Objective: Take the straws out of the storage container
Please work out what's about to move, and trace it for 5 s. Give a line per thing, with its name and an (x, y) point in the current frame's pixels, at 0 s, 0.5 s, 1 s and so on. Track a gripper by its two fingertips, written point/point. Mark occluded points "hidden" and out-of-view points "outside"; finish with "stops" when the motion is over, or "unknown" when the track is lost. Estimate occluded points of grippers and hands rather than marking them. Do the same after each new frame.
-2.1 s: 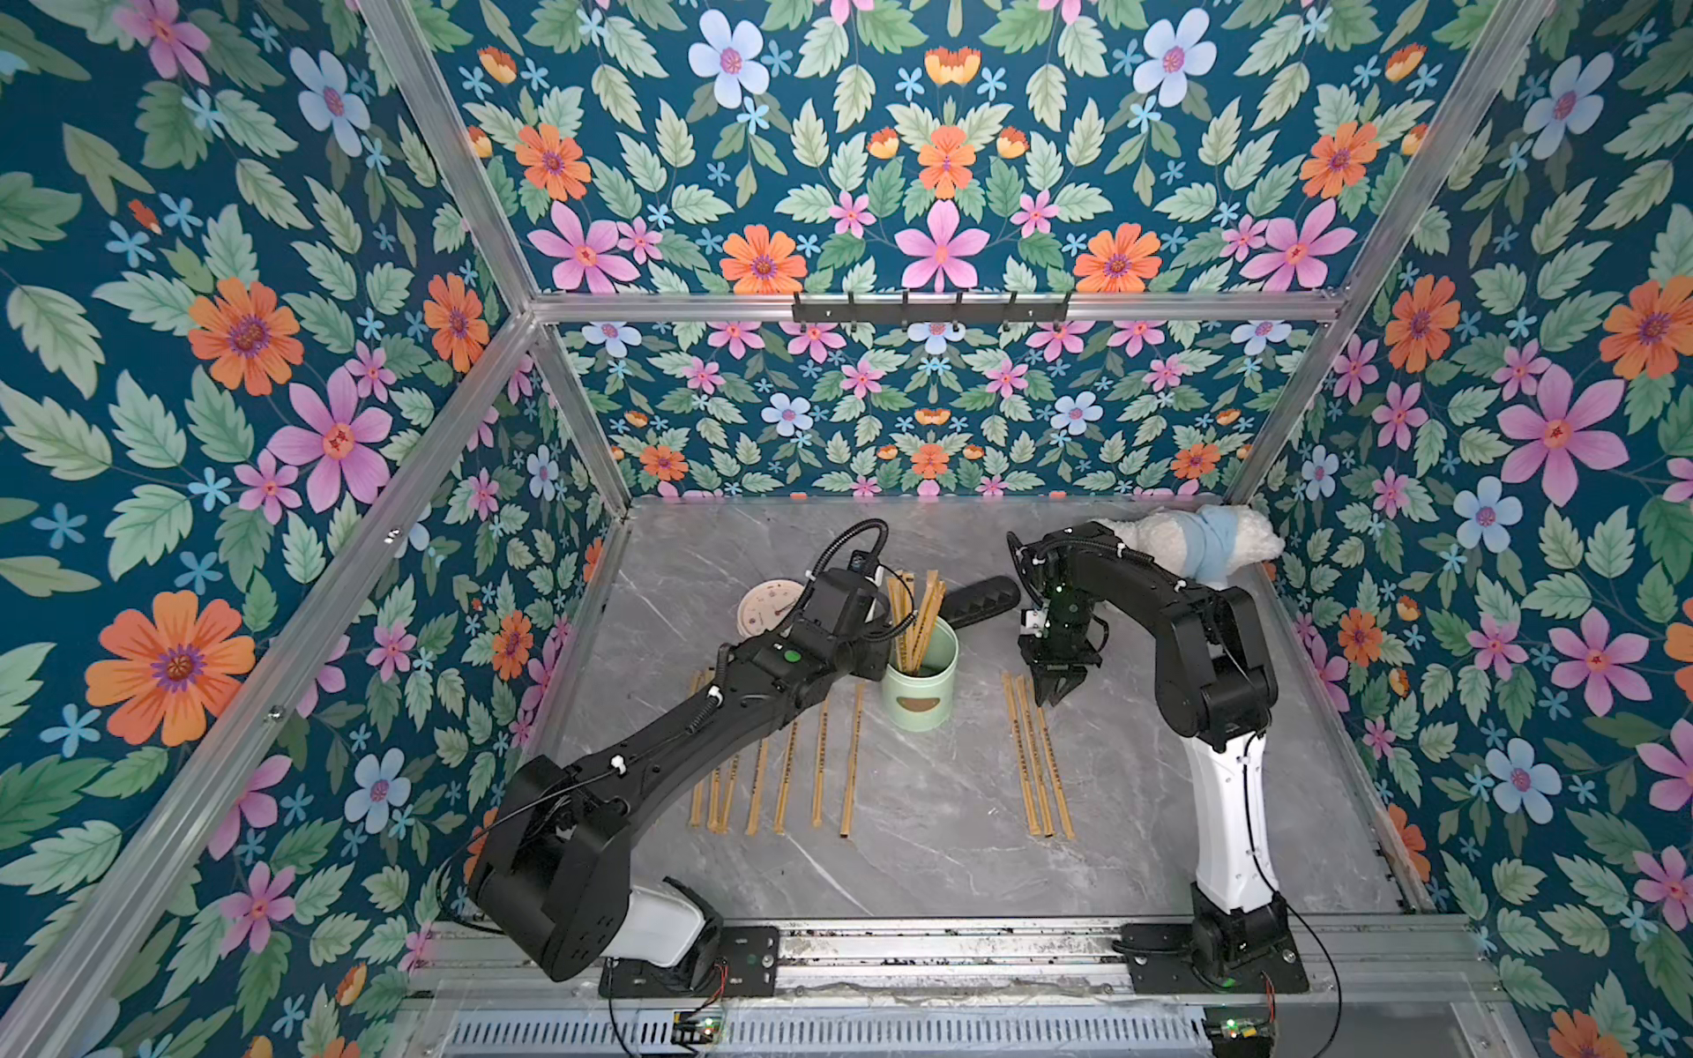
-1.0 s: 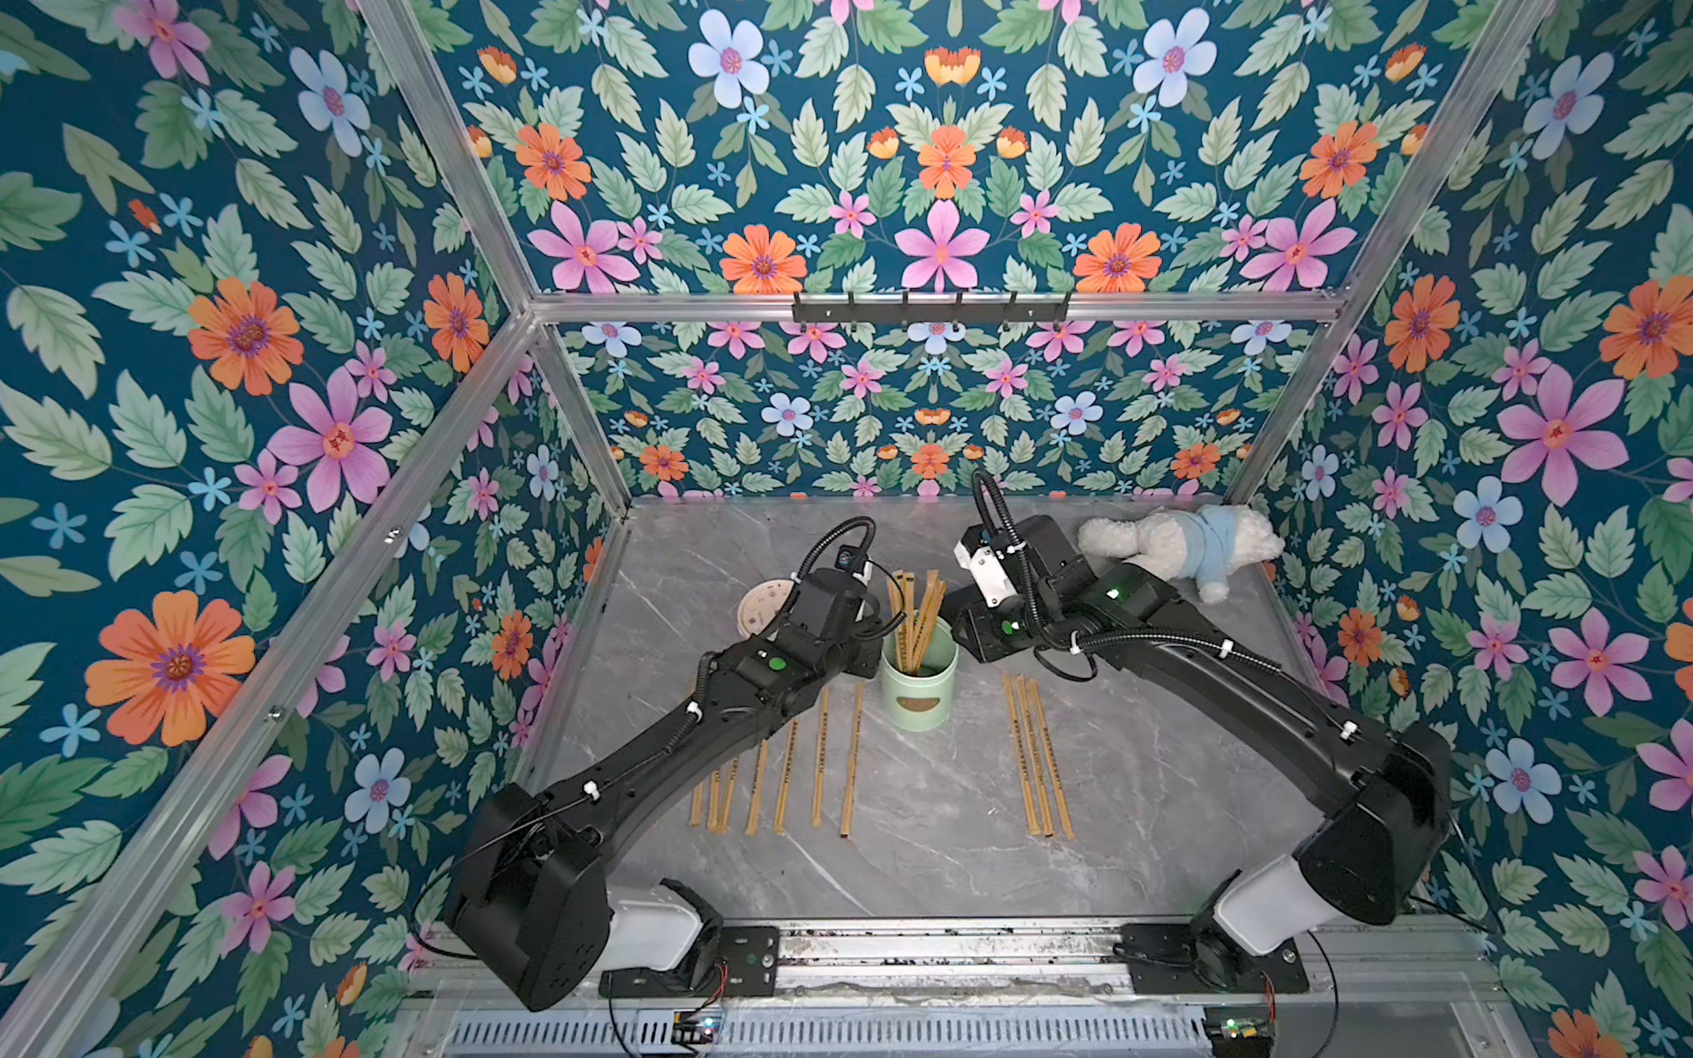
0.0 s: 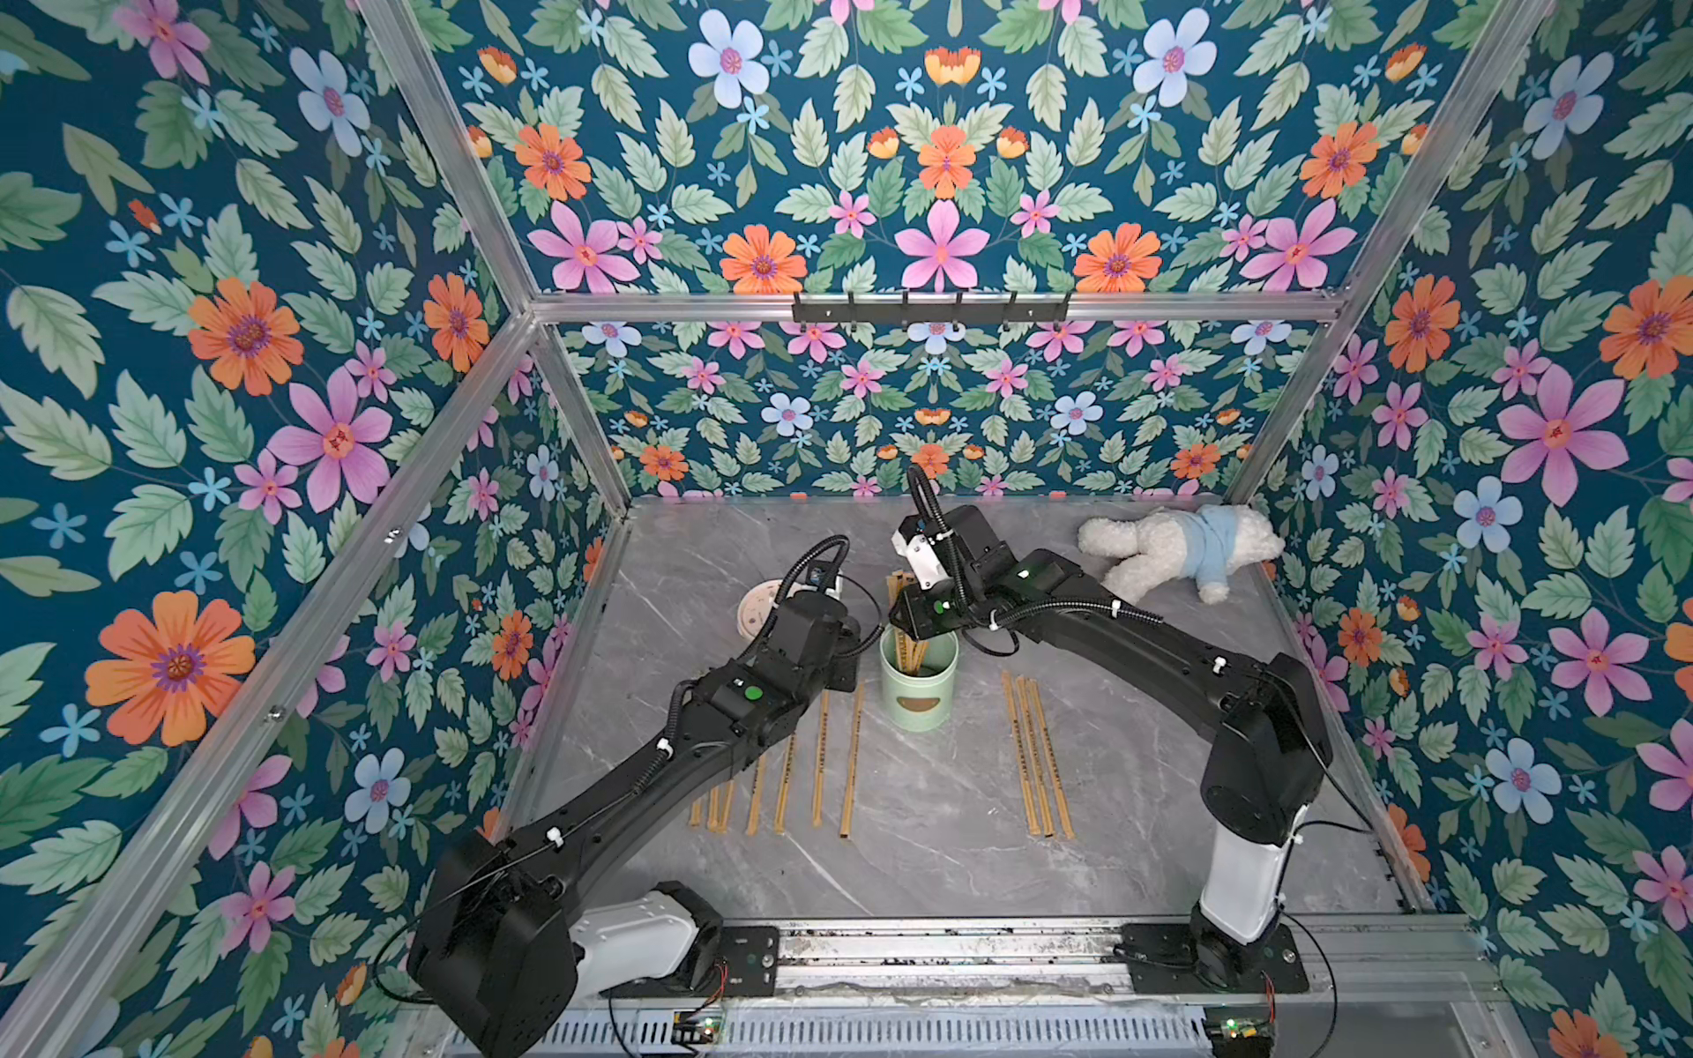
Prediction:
brown paper-wrapped straw: (910, 635) (910, 635) (908, 632) (909, 623) (948, 612) (1044, 622) (1121, 688) (1102, 737) (1085, 766) stops
left gripper: (839, 635)/(857, 645) (839, 635)/(857, 645) (843, 632)/(861, 642) (849, 627)/(868, 637) (862, 616)/(881, 626) (873, 607)/(892, 618) stops
right gripper: (894, 624)/(899, 608) (894, 622)/(897, 614) (901, 617)/(904, 611) (910, 606)/(913, 600) (953, 581)/(955, 576) (1045, 587)/(1050, 584) (1116, 651)/(1121, 651) (1092, 684)/(1097, 684) (1071, 705)/(1077, 705) (1060, 706)/(1067, 706) (1053, 704)/(1069, 704)

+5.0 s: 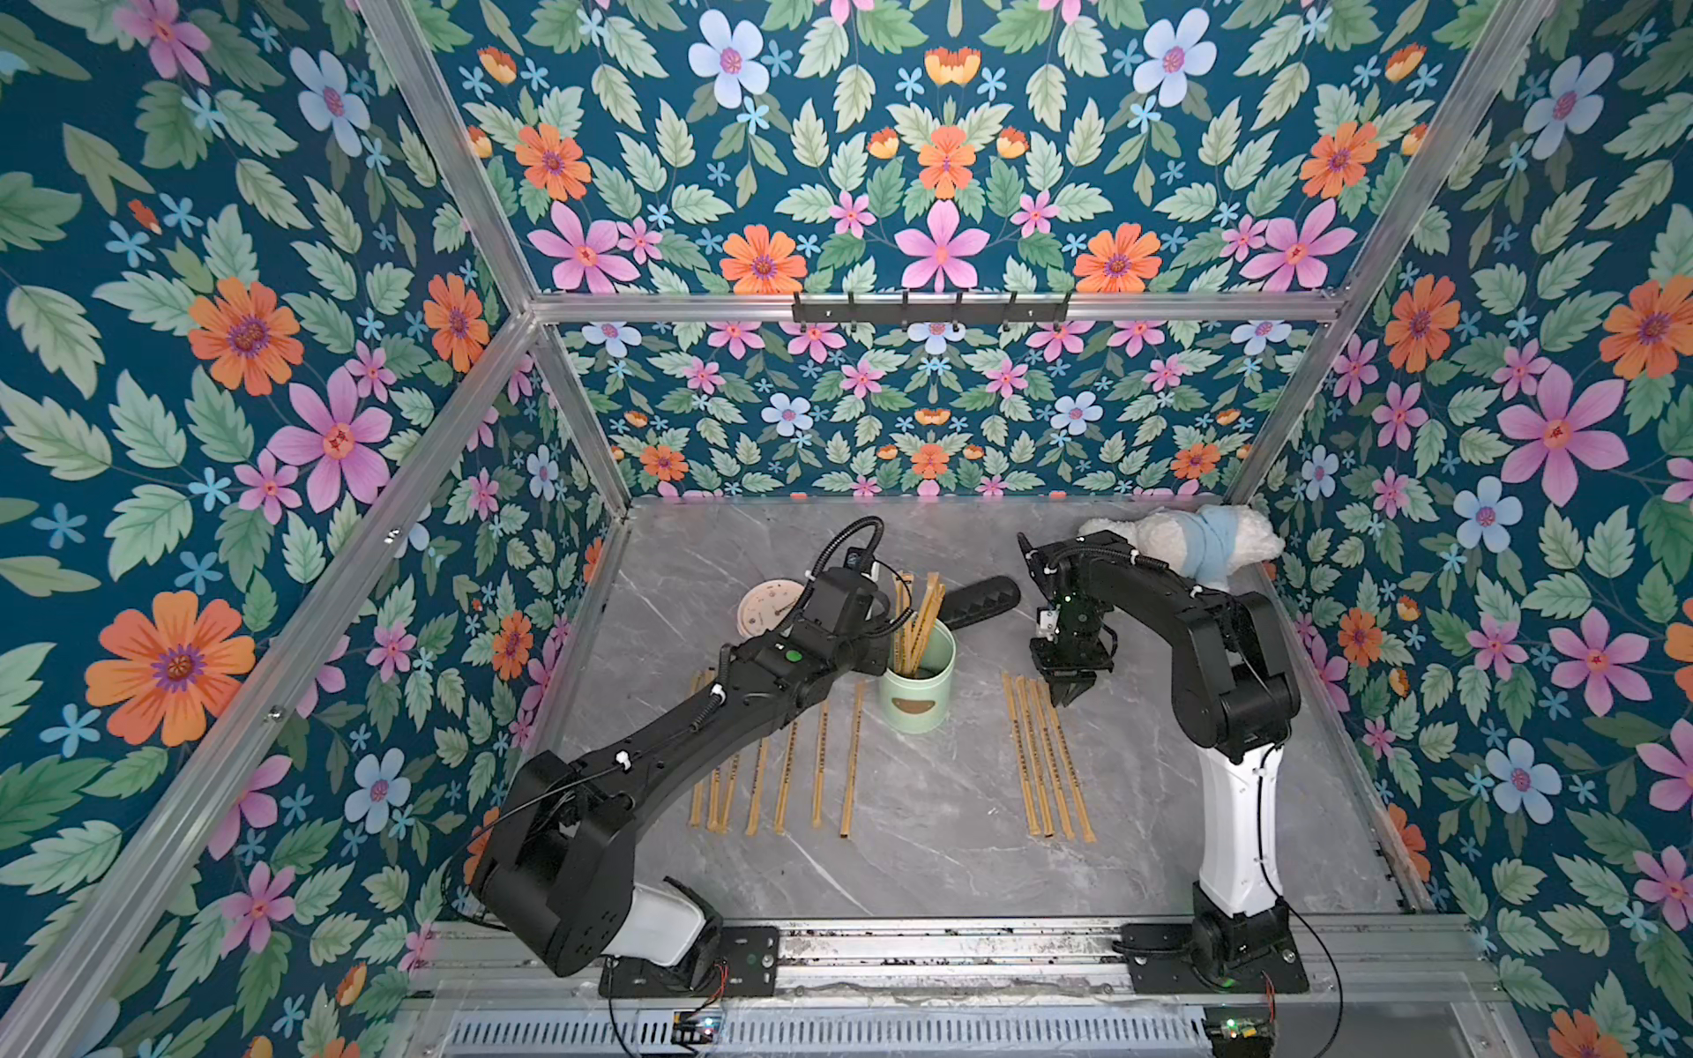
right gripper: (1053, 704)/(1069, 704) (1063, 677)/(1079, 674) (1050, 645)/(1058, 632) (973, 630)/(979, 614) (927, 623)/(932, 607) (907, 622)/(913, 606) (900, 619)/(906, 604) (897, 617)/(900, 605) (900, 613)/(903, 606) (910, 605)/(913, 599) (931, 586)/(934, 581)

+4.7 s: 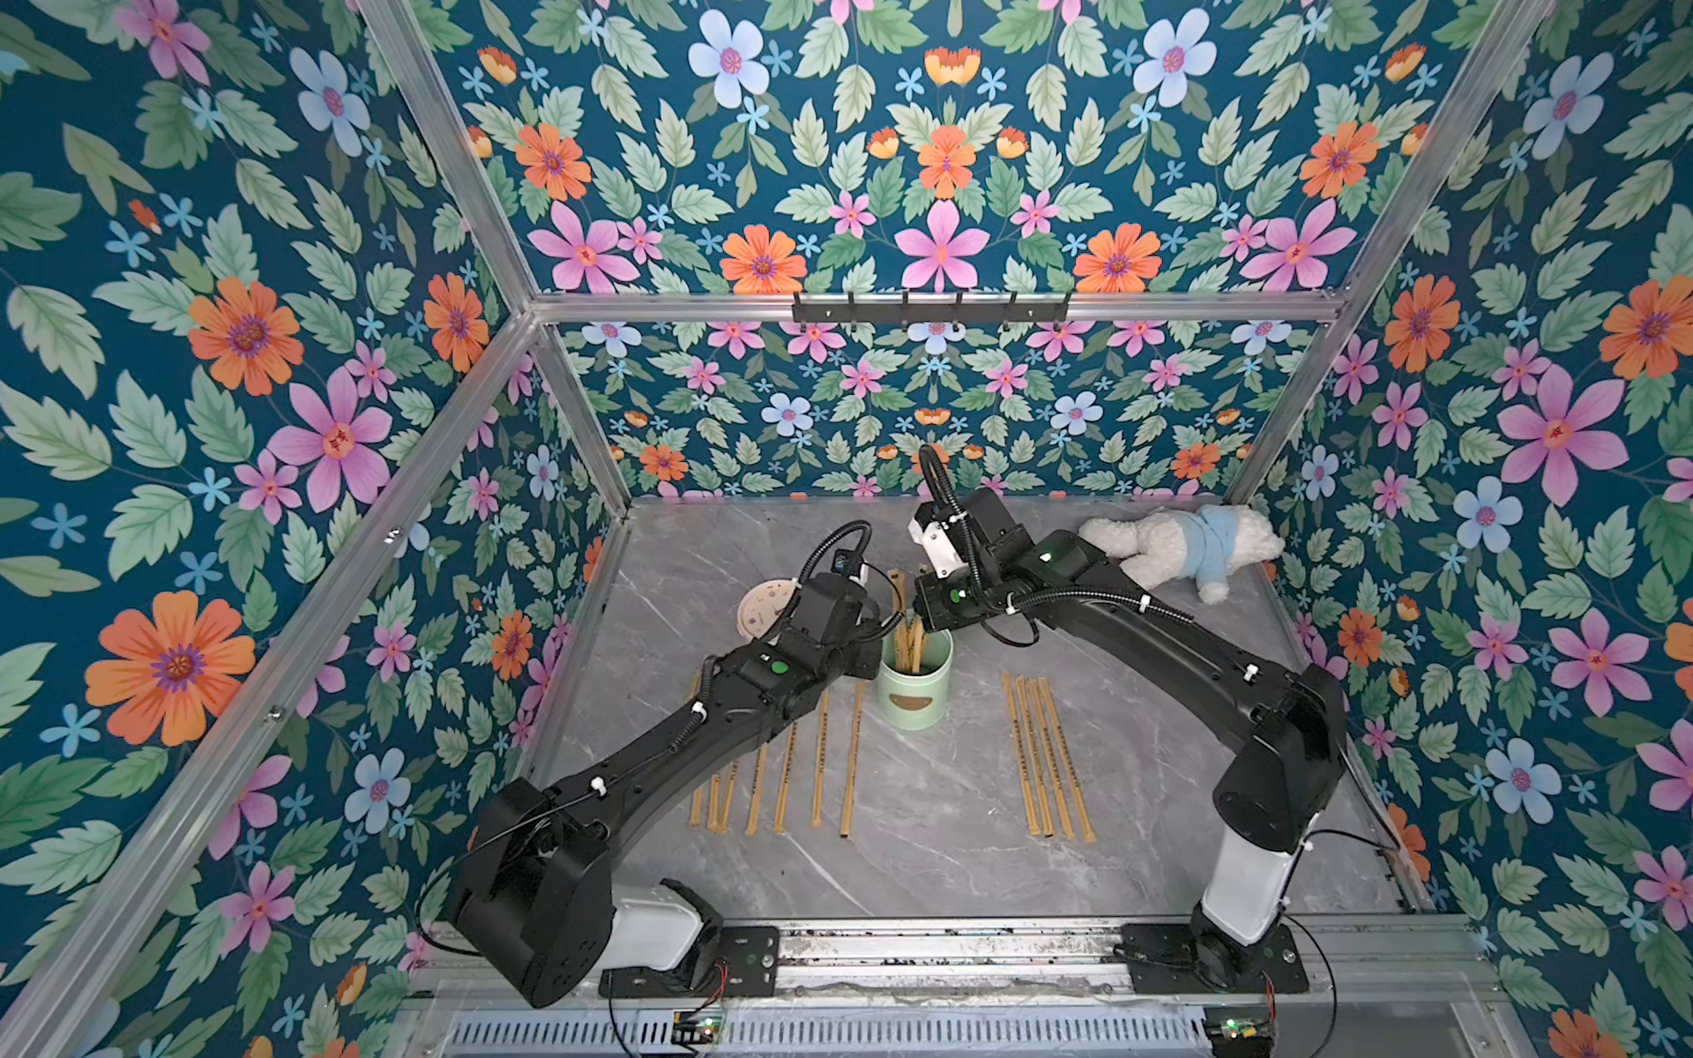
brown paper-wrapped straw: (918, 619) (934, 603) (1020, 630) (1088, 683) (1111, 756) (1100, 780) stops
right gripper: (915, 600)/(918, 595) (942, 577)/(944, 571) (1023, 599)/(1028, 593) (1084, 658)/(1089, 657) (1095, 698)/(1100, 698) (1085, 719)/(1090, 719) (1077, 714)/(1082, 714) (1073, 708)/(1088, 708) (1055, 681)/(1070, 676) (1010, 648)/(1017, 634) (956, 629)/(962, 614)

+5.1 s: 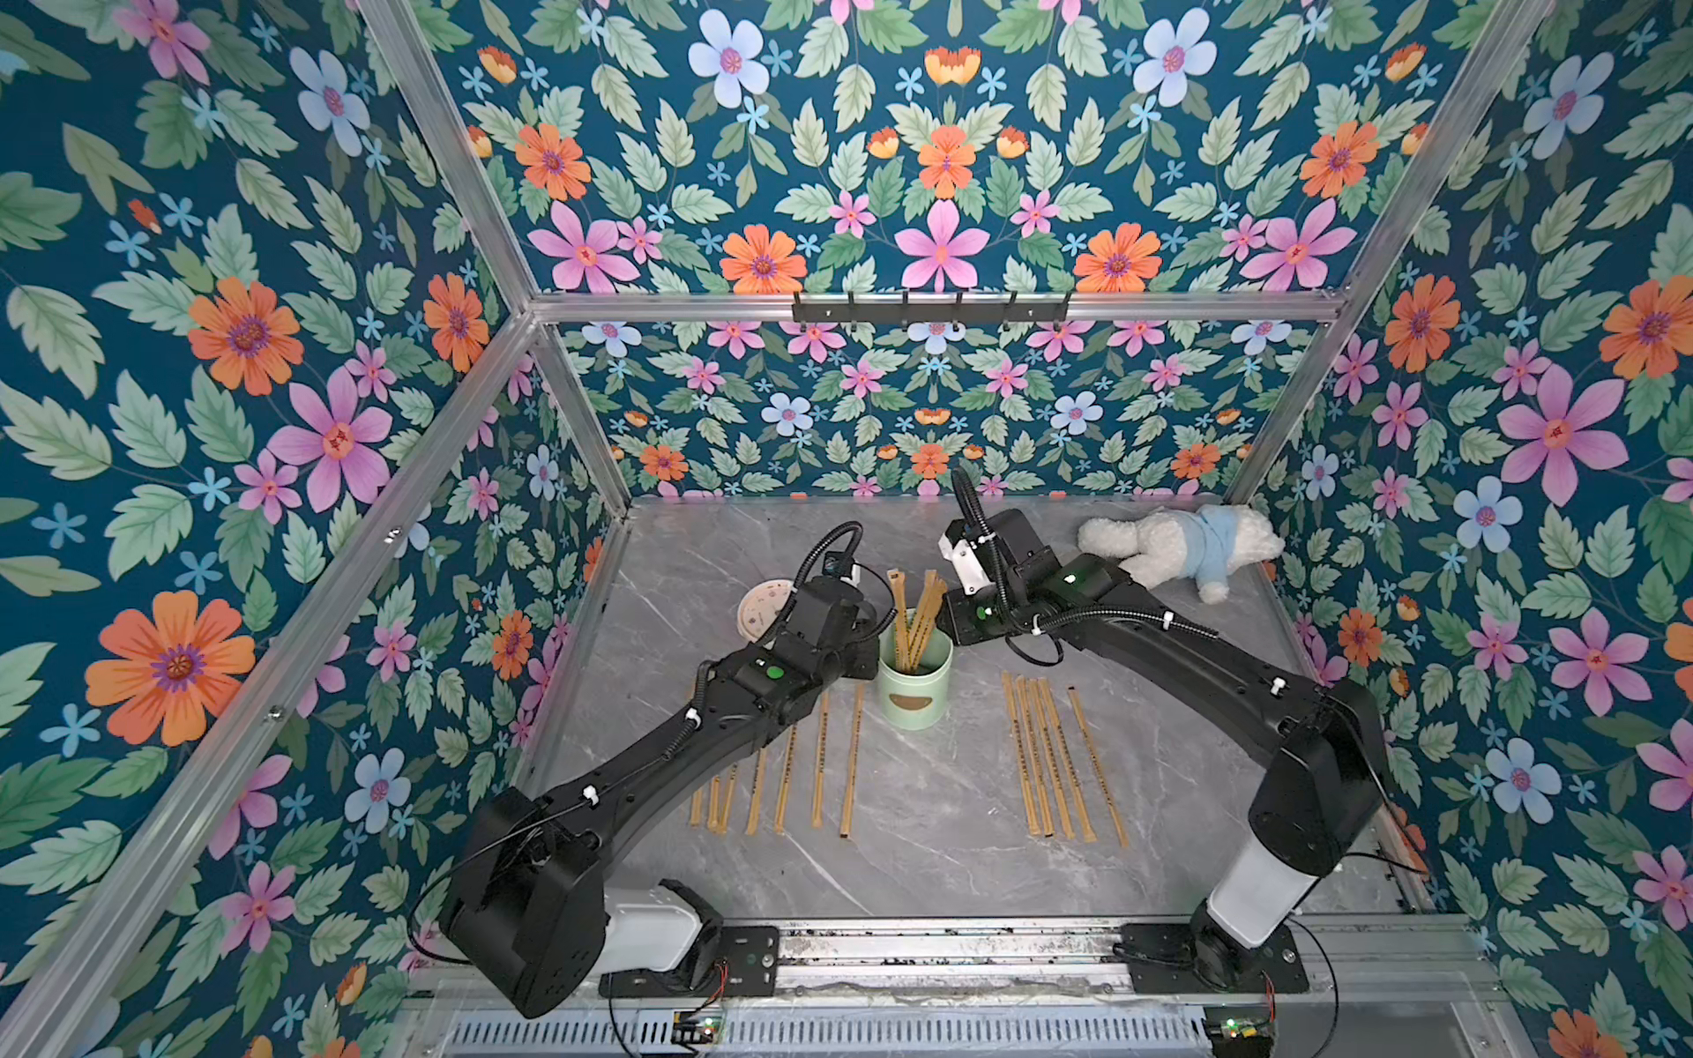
right gripper: (942, 624)/(947, 608) (934, 618)/(939, 603) (933, 616)/(938, 600) (926, 613)/(932, 597) (920, 610)/(925, 594) (917, 608)/(922, 592) (913, 607)/(917, 594) (915, 602)/(918, 597) (927, 597)/(930, 592) (940, 587)/(942, 581) (943, 583)/(946, 578)

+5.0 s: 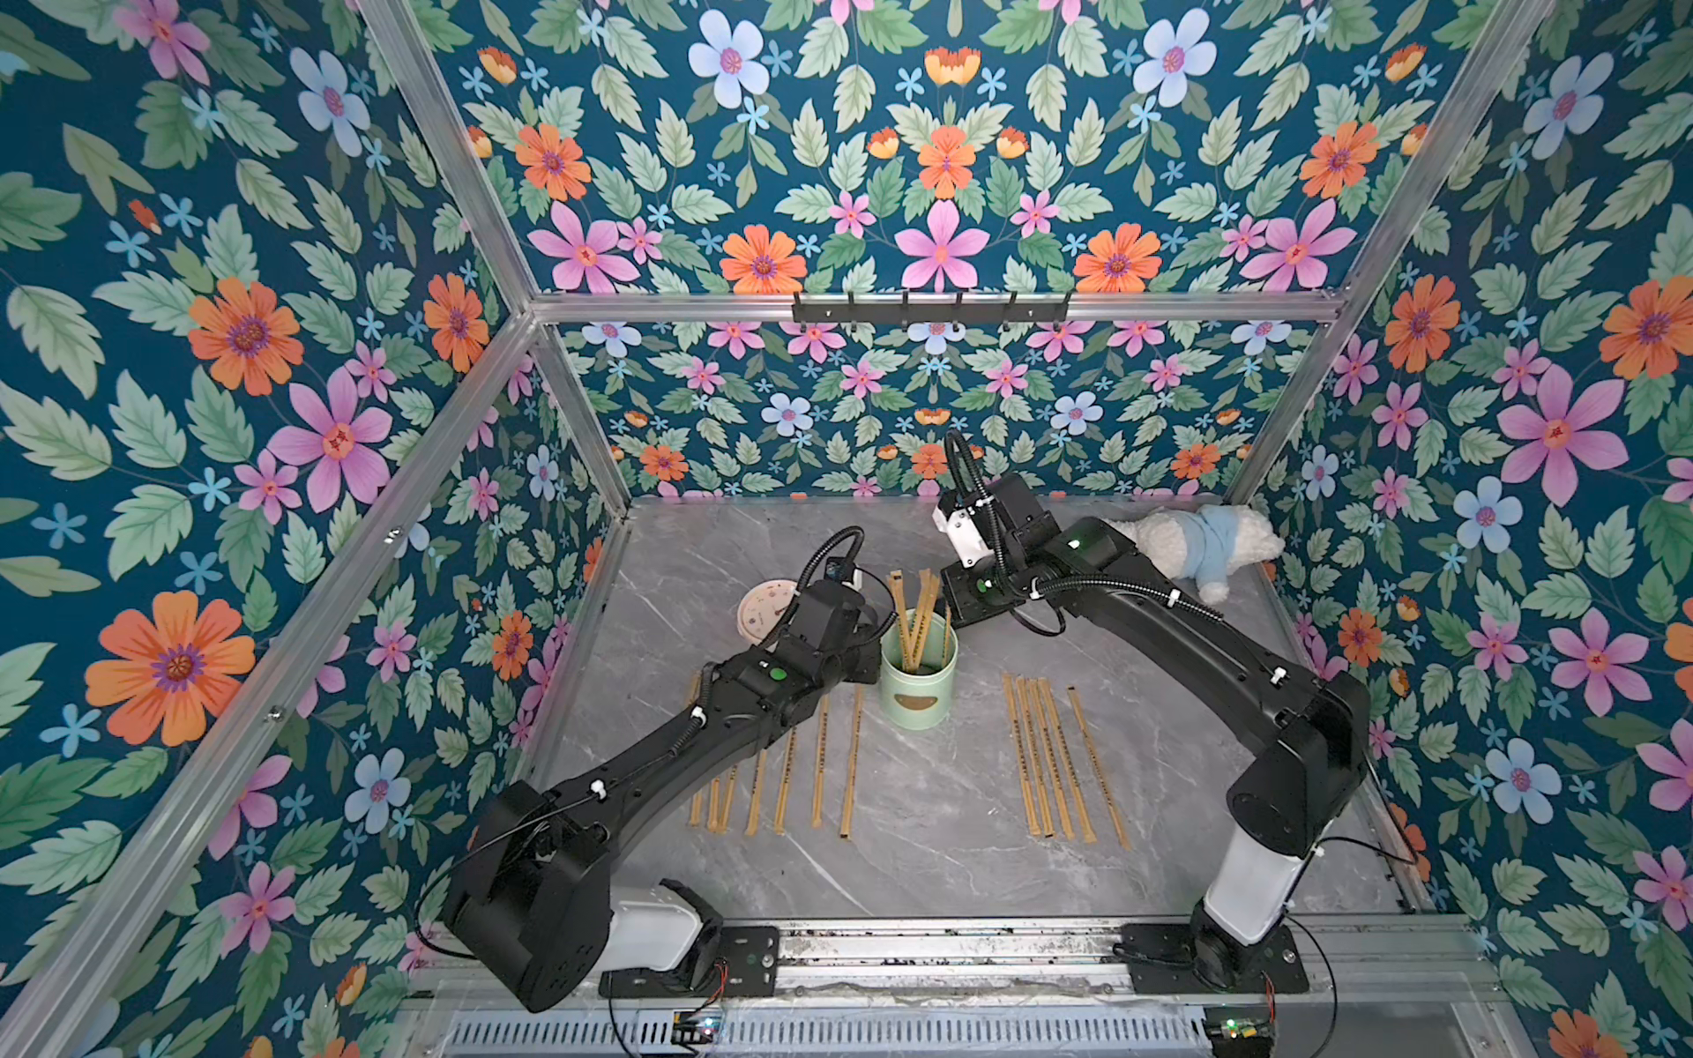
brown paper-wrapped straw: (928, 616) (958, 603) (1037, 615) (1116, 651) (1123, 697) (1123, 742) (1118, 767) stops
right gripper: (942, 585)/(944, 579) (966, 561)/(968, 555) (1043, 571)/(1048, 565) (1112, 621)/(1117, 620) (1113, 653)/(1119, 653) (1110, 682)/(1115, 682) (1105, 704)/(1110, 704) (1099, 701)/(1109, 701) (1092, 690)/(1111, 688) (1019, 643)/(1026, 630) (910, 630)/(915, 614)

